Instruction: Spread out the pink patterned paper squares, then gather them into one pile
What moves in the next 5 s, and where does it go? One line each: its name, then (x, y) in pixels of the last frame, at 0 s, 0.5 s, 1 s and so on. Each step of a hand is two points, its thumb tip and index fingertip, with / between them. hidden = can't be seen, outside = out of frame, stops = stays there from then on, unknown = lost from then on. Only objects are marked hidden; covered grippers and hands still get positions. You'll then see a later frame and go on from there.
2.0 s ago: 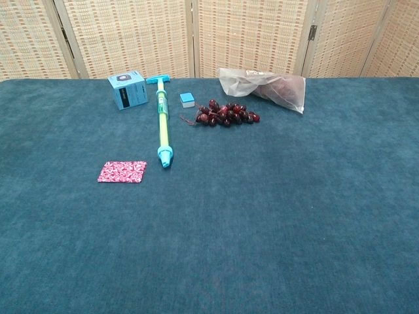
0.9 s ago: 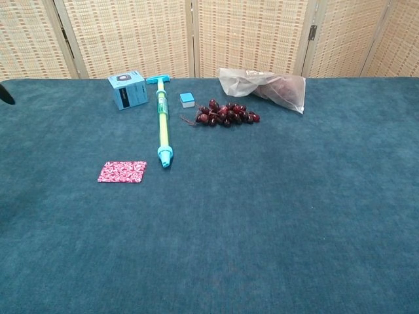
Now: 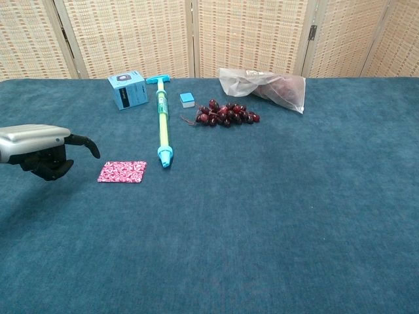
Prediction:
pink patterned paper square: (122, 171) (122, 171) (103, 177) (96, 178) (96, 178) (93, 178) (72, 180) (68, 180) stops
pink patterned paper square: (122, 172) (122, 172) (106, 176) (103, 177) (103, 177) (103, 177) (103, 177) (103, 177) (103, 177) (106, 183) (106, 198)
silver and black robot hand: (73, 161)/(99, 158) (96, 172)/(121, 168) (79, 174)/(104, 173) (48, 170)/(74, 168) (71, 174)/(96, 171) (71, 178)/(98, 174) (49, 180)/(77, 176) (42, 168)/(69, 166) (74, 173)/(99, 171) (87, 182)/(113, 179) (85, 196)/(113, 194)

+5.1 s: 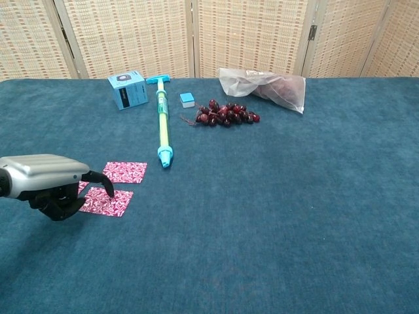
pink patterned paper square: (123, 172) (123, 172) (123, 172) (123, 172) (123, 172) (124, 172) (123, 172) (121, 171) (94, 162) (70, 177) (63, 179)
silver and black robot hand: (85, 199)/(113, 197) (85, 171)/(110, 159) (90, 178)/(111, 153) (102, 181)/(120, 155) (109, 183)/(125, 158) (113, 183)/(127, 160) (113, 182)/(125, 161) (110, 178)/(120, 161) (79, 170)/(94, 151) (52, 185)/(72, 166) (44, 185)/(66, 167)

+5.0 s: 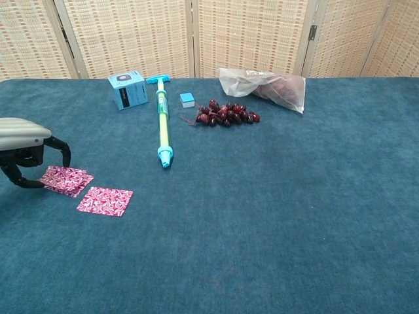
pink patterned paper square: (105, 201) (105, 201) (105, 201) (105, 201) (105, 201) (105, 201) (105, 201) (105, 201) (105, 201) (104, 200) (99, 190)
silver and black robot hand: (44, 185)/(66, 167) (47, 184)/(73, 166) (49, 185)/(76, 164) (62, 188)/(88, 164) (83, 200)/(106, 175) (91, 209)/(115, 185) (92, 213)/(115, 189) (93, 215)/(116, 190) (92, 213)/(114, 190) (90, 209)/(113, 186) (84, 198)/(108, 176)

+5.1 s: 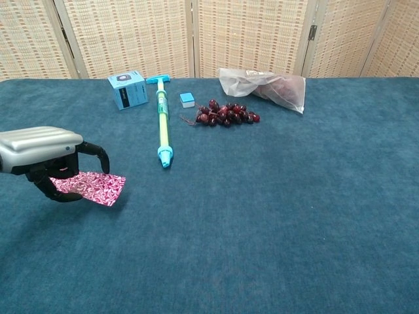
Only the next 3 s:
pink patterned paper square: (98, 188) (79, 180) (70, 178) (65, 178) stops
silver and black robot hand: (83, 196)/(107, 173) (64, 187)/(87, 166) (55, 184)/(79, 166) (50, 183)/(75, 165) (47, 182)/(75, 163) (48, 178)/(79, 154) (15, 130)/(36, 96)

